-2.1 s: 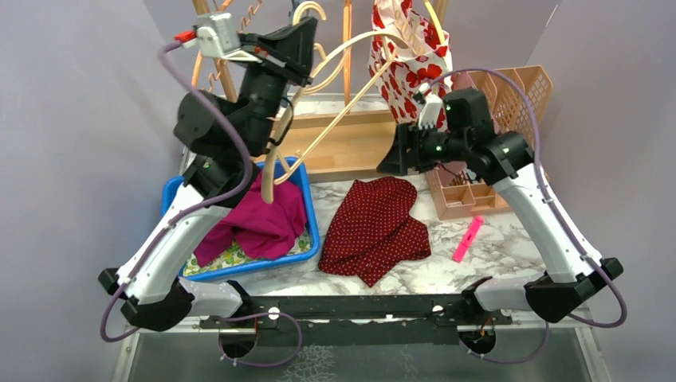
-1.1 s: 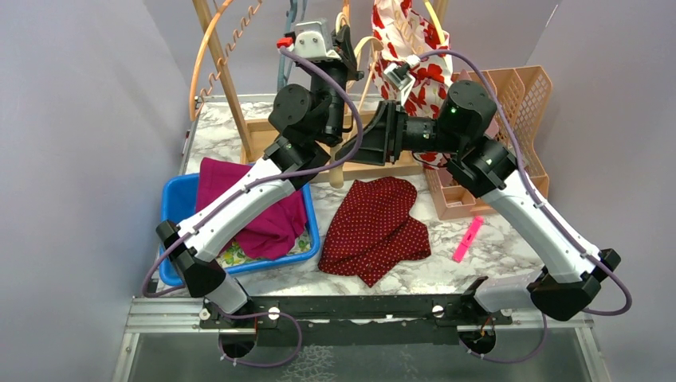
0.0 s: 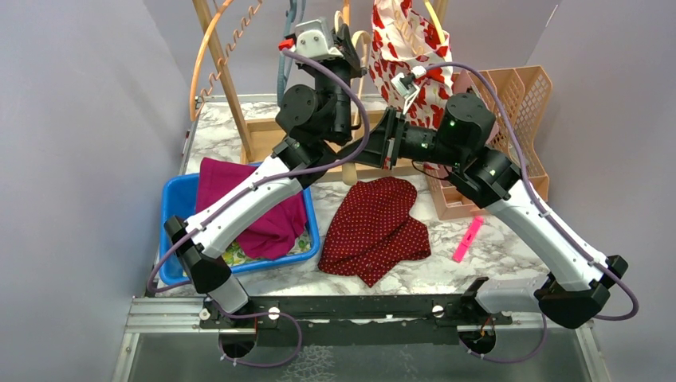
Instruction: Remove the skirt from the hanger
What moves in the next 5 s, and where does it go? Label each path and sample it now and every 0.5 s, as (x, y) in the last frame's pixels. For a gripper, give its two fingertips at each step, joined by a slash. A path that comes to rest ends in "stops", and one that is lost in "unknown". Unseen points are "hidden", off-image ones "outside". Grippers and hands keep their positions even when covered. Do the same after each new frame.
light wooden hanger: (356, 93) (361, 96) (371, 69) (375, 29) (369, 36) (364, 42) (368, 43) (372, 44) (376, 44) (379, 43) (383, 43)
dark red polka-dot skirt: (374, 230) (374, 230) (374, 230) (374, 230) (374, 230) (374, 230) (374, 230) (374, 230) (371, 229) (353, 218) (310, 179)
robot's left gripper: (340, 26)/(344, 25) (311, 41)/(355, 44) (283, 81)/(324, 88) (315, 125)/(350, 137) (324, 144)/(357, 158) (348, 163)/(377, 180) (370, 208)/(395, 229) (366, 227)/(384, 251) (371, 236)/(379, 246) (357, 216)/(357, 216) (290, 160)/(290, 160)
robot's right gripper: (339, 152)/(339, 152) (350, 153)/(350, 153) (362, 123)/(362, 123) (364, 69)/(364, 69) (358, 77)/(358, 77) (366, 92)/(373, 98) (419, 132)/(436, 121) (435, 153)/(458, 141) (437, 155)/(461, 144) (433, 153)/(457, 142) (421, 144)/(444, 134)

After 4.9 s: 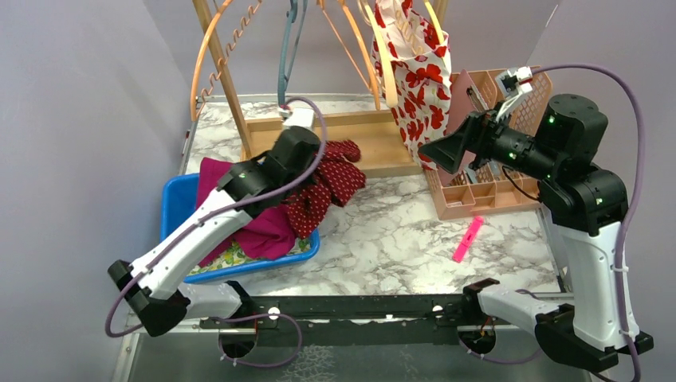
dark red polka-dot skirt: (320, 183) (269, 167) (241, 195) (242, 202) (243, 207) (242, 209) (239, 210) (238, 213) (235, 217) (239, 223) (241, 220)
robot's left gripper: (307, 166)/(307, 166) (230, 167)/(230, 167) (214, 206)/(214, 206) (232, 227)/(232, 227) (214, 223)/(229, 193) (209, 185)/(240, 168) (224, 196)/(225, 196) (208, 201)/(208, 201) (243, 185)/(243, 185) (225, 194)/(245, 167) (242, 233)/(264, 209)
robot's right gripper: (422, 145)/(445, 136) (419, 141)/(442, 132) (416, 140)/(439, 131) (422, 143)/(444, 133) (420, 152)/(442, 141) (419, 154)/(441, 142) (424, 153)/(446, 140) (422, 160)/(442, 146) (422, 162)/(442, 147) stops

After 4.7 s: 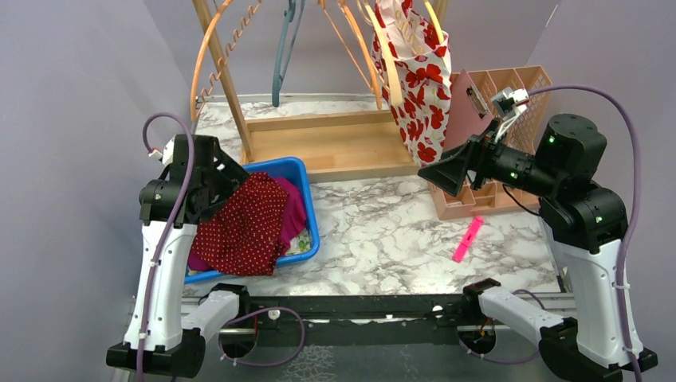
white skirt with red flowers: (415, 76) (415, 76) (415, 76) (415, 76) (415, 76) (416, 76) (415, 76) (411, 75) (405, 75) (408, 78) (425, 93)
yellow hanger with wavy bar: (414, 32) (414, 32) (414, 32) (414, 32) (414, 32) (414, 32) (414, 31) (412, 29) (406, 27) (412, 29) (430, 41)
robot's left gripper: (220, 202)/(245, 176) (260, 231)/(271, 216) (260, 222)/(271, 200) (238, 199)/(254, 171) (234, 148)/(262, 135) (249, 132)/(277, 128) (257, 125)/(285, 125) (265, 123)/(292, 128) (266, 117)/(292, 122) (270, 116)/(294, 118) (314, 104)/(338, 111)
robot's right gripper: (421, 168)/(441, 154) (422, 162)/(442, 148) (424, 162)/(444, 150) (427, 140)/(452, 130) (427, 85)/(461, 84) (420, 66)/(451, 64) (427, 56)/(458, 54) (413, 58)/(430, 57) (414, 54)/(417, 53) (419, 41)/(421, 41) (439, 75)/(442, 75)

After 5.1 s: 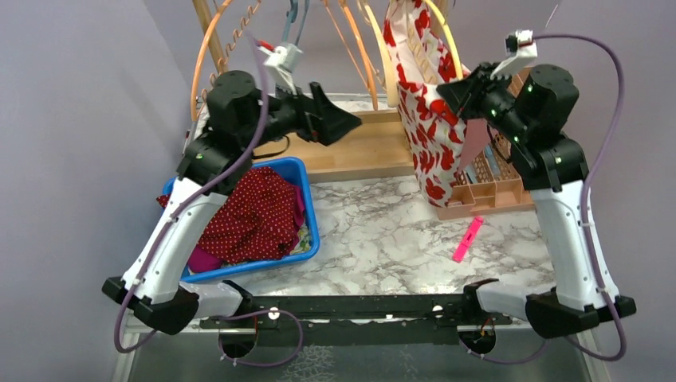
light wooden hanger: (380, 42) (372, 42) (370, 43) (371, 43) (371, 44) (369, 44) stops
white skirt with red flowers: (428, 97) (426, 165) (423, 213) (422, 222) (416, 209) (397, 192) (384, 182) (394, 185) (405, 194) (408, 199) (412, 203)
yellow hanger with wavy bar: (432, 44) (418, 121) (406, 171) (399, 179) (386, 172) (366, 159) (351, 151) (350, 150) (351, 153) (351, 156) (352, 159)
robot's left gripper: (332, 108)/(357, 115) (391, 115)/(416, 127) (402, 124)/(427, 136) (411, 135)/(412, 135) (384, 125)/(385, 126) (354, 107)/(355, 107) (343, 111)/(343, 111) (333, 107)/(334, 107) (318, 122)/(319, 122) (306, 127)/(306, 127) (306, 133)/(306, 133)
robot's right gripper: (440, 85)/(443, 85) (434, 176)/(437, 176) (429, 192)/(431, 191) (426, 195)/(428, 194) (427, 201)/(449, 193) (435, 212)/(450, 206) (429, 185)/(441, 181) (453, 180)/(453, 180) (469, 192)/(469, 192) (472, 190)/(472, 190) (479, 193)/(479, 193)

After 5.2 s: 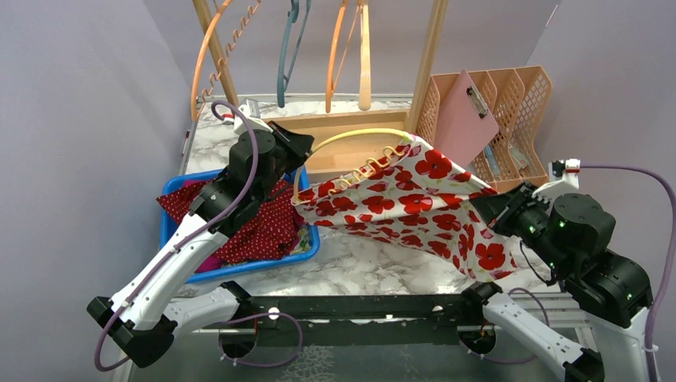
white skirt with red flowers: (414, 205) (386, 194) (371, 196) (371, 191) (373, 193) (375, 192) (375, 195) (367, 215) (361, 224) (368, 226) (375, 230)
yellow hanger with wavy bar: (353, 160) (342, 130) (357, 140) (356, 143) (359, 145) (364, 147) (367, 157) (354, 139) (370, 134) (409, 116) (379, 142)
robot's left gripper: (306, 134)/(306, 134) (300, 98)/(301, 98) (315, 103)/(316, 103) (314, 107)/(314, 107) (315, 111)/(315, 111) (320, 119)/(321, 119) (324, 127)/(325, 127) (287, 115)/(288, 115) (339, 109)/(339, 109) (369, 70)/(370, 70) (353, 95)/(353, 95)
robot's right gripper: (479, 197)/(479, 197) (438, 196)/(439, 195) (413, 177)/(431, 174) (401, 162)/(416, 172) (400, 149)/(416, 166) (417, 146)/(418, 147) (429, 159)/(429, 159) (444, 186)/(444, 186) (413, 193)/(413, 193) (406, 196)/(425, 195) (450, 198)/(478, 183)

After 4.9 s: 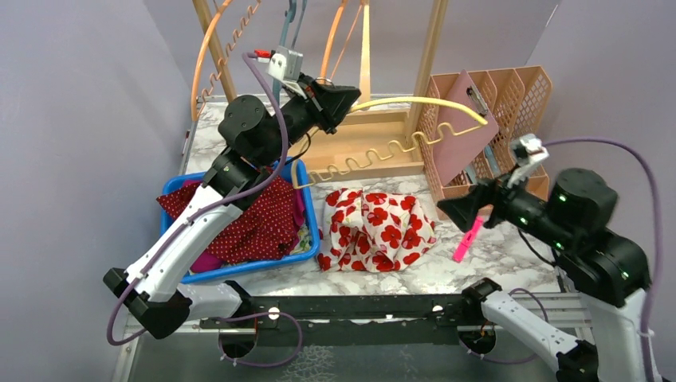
yellow hanger with wavy bar: (382, 135) (365, 172) (378, 194) (403, 184) (422, 135) (405, 58) (398, 32) (399, 32) (400, 34) (406, 40) (406, 40)
robot's left gripper: (358, 87)/(358, 87) (364, 132)/(364, 132) (390, 150)/(391, 150) (381, 131)/(399, 154) (360, 132)/(385, 147) (342, 157)/(368, 170) (335, 168)/(361, 181) (334, 172)/(359, 186) (348, 188)/(374, 204) (352, 217)/(379, 233) (362, 242)/(382, 255)
robot's right gripper: (440, 198)/(467, 185) (439, 193)/(466, 174) (409, 210)/(413, 207) (433, 224)/(434, 224) (431, 158)/(433, 158) (415, 88)/(417, 88) (405, 56)/(407, 56) (404, 58)/(406, 59) (396, 83)/(423, 83) (452, 117)/(484, 112) (444, 144)/(474, 138)

